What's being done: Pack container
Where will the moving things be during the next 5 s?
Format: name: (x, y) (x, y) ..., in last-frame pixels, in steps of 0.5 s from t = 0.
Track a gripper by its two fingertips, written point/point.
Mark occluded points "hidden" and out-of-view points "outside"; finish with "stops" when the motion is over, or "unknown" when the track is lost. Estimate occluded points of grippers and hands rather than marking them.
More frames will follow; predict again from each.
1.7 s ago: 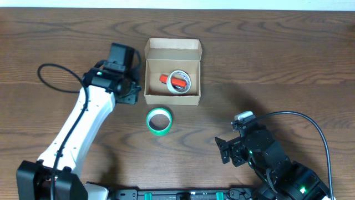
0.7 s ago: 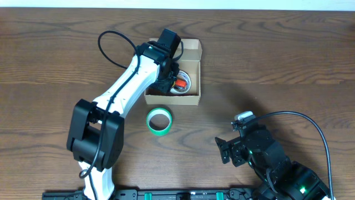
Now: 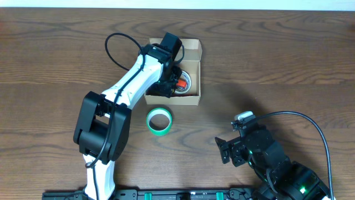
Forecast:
green tape roll: (159, 121) (159, 121) (159, 121) (159, 121) (159, 121) (160, 121) (161, 121) (163, 120) (165, 93) (167, 73) (167, 75)
robot's left gripper: (168, 94)/(175, 81) (159, 90)/(172, 67) (127, 117)/(139, 88) (137, 148)/(146, 121) (150, 149)/(159, 123) (156, 141)/(162, 124) (159, 133)/(159, 132) (160, 135)/(160, 135) (155, 108)/(156, 106) (160, 81)/(161, 80) (157, 86)/(158, 86)

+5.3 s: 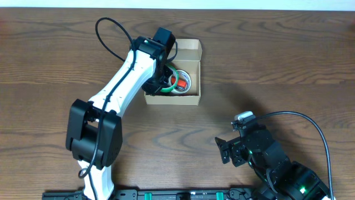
green tape roll: (166, 79) (162, 82) (162, 85) stops
robot's left gripper: (157, 88)/(158, 88) (151, 90)/(154, 87) (148, 92)/(156, 83) (141, 88)/(158, 66) (135, 76)/(162, 62) (126, 79)/(156, 67) (123, 86)/(153, 74) (95, 65)/(118, 51) (104, 36)/(104, 36) (122, 47)/(122, 47) (132, 54)/(132, 54)
robot's right gripper: (216, 139)/(244, 127) (216, 139)/(244, 127) (216, 139)/(244, 127) (216, 139)/(244, 127) (216, 139)/(244, 127) (216, 139)/(244, 127) (214, 135)/(241, 123) (221, 88)/(253, 86) (229, 62)/(229, 62) (219, 63)/(219, 63) (211, 68)/(211, 68)

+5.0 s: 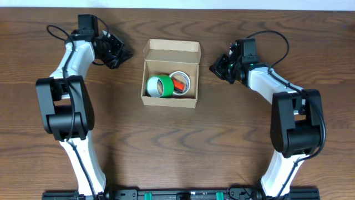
cardboard box with hinged lid: (171, 74) (171, 74) (171, 73) (171, 69) (171, 70) (170, 72) (170, 74) (170, 78) (170, 82) stops
robot's left gripper: (132, 54)/(132, 54) (146, 59)/(146, 59) (150, 57)/(150, 57) (151, 56)/(151, 56) (150, 54)/(150, 54) (145, 49)/(145, 49) (138, 53)/(138, 53) (121, 53)/(121, 53) (108, 57)/(108, 57) (107, 57)/(108, 57) (84, 55)/(113, 43)
robot's right gripper: (211, 68)/(211, 68) (204, 64)/(204, 64) (201, 57)/(201, 57) (198, 50)/(198, 50) (193, 42)/(193, 42) (191, 39)/(191, 39) (191, 47)/(191, 47) (175, 74)/(175, 74) (172, 91)/(172, 91) (170, 92)/(170, 92) (160, 86)/(186, 75)

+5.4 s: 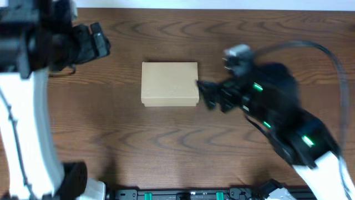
robot's left gripper: (74, 56)/(108, 46) (56, 117)/(97, 114) (82, 166)/(116, 170) (85, 167)/(118, 173) (85, 172)/(118, 176) (68, 138)/(104, 138) (82, 130)/(113, 135) (91, 135)/(118, 139) stops
robot's right gripper: (198, 82)/(228, 68) (251, 132)/(286, 115) (251, 153)/(282, 139) (252, 155)/(283, 141) (251, 160)/(281, 148) (251, 161)/(281, 148) (251, 160)/(281, 148) (251, 160)/(281, 148) (251, 160)/(281, 148) (253, 154)/(284, 143) (251, 133)/(280, 135)

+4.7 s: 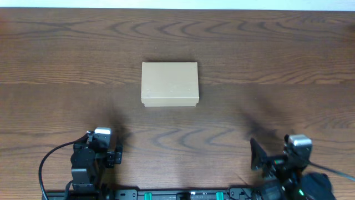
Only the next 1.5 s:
robot's right gripper: (253, 140)/(284, 136) (251, 133)/(279, 137) (239, 140)/(265, 139) (237, 141)/(263, 138)

